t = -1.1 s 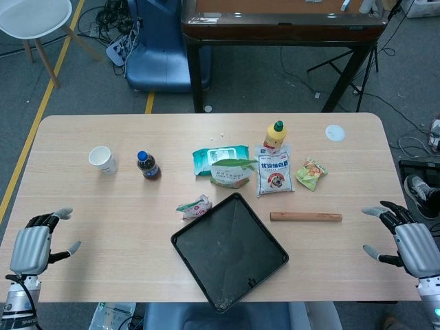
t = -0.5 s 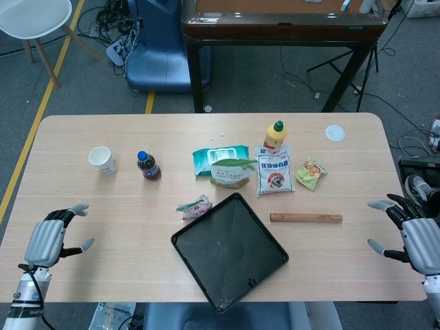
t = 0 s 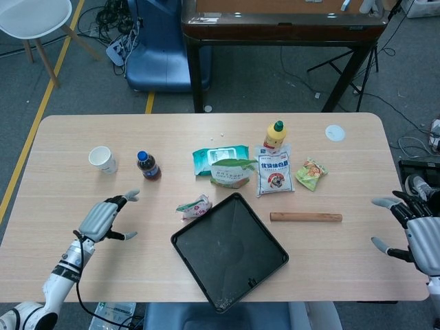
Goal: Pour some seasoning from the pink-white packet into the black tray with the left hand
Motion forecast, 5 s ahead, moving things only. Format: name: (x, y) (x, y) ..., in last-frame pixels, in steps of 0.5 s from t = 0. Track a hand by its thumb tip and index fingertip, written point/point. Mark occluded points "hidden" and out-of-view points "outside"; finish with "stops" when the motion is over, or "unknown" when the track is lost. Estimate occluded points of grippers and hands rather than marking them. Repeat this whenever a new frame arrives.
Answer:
pink-white seasoning packet: (195, 208) (195, 208) (195, 208) (195, 208) (195, 208) (195, 206) (194, 205) (187, 208) (184, 221) (174, 223) (169, 221)
left robot hand: (137, 232)/(139, 191) (161, 228)/(164, 189) (181, 223)/(184, 188) (193, 221)/(196, 187) (200, 221)/(203, 192) (199, 218)/(204, 194) (193, 214)/(201, 195) (184, 212)/(195, 197) (180, 220)/(192, 201) (174, 221)/(191, 210) (169, 220)/(187, 213)
right robot hand: (372, 238)/(372, 201) (378, 240)/(379, 202) (383, 241)/(386, 204) (388, 243)/(392, 205) (393, 243)/(396, 206) (392, 243)/(397, 205) (391, 242)/(395, 204) (388, 243)/(391, 206) (390, 247)/(393, 209) (393, 249)/(397, 211) (394, 250)/(399, 211)

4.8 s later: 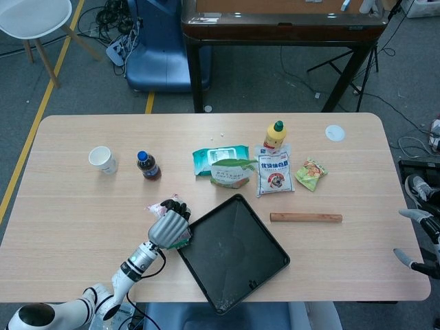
pink-white seasoning packet: (170, 221) (168, 221) (176, 222) (182, 219) (184, 215) (186, 214) stops
left robot hand: (170, 220)/(188, 213) (168, 219)/(186, 212) (173, 220)/(186, 209) (178, 221)/(189, 207) (180, 221)/(193, 202) (184, 223)/(198, 193) (191, 226)/(199, 188) (190, 227)/(197, 185) (178, 228)/(184, 182) (129, 221)/(125, 172) (80, 235)/(66, 188)
right robot hand: (394, 250)/(399, 211) (395, 250)/(399, 212) (394, 249)/(399, 211) (393, 247)/(398, 210) (393, 246)/(398, 209) (394, 246)/(400, 209) (394, 246)/(399, 209) (393, 246)/(397, 208) (391, 246)/(396, 208) (386, 244)/(388, 207) (366, 244)/(362, 208)

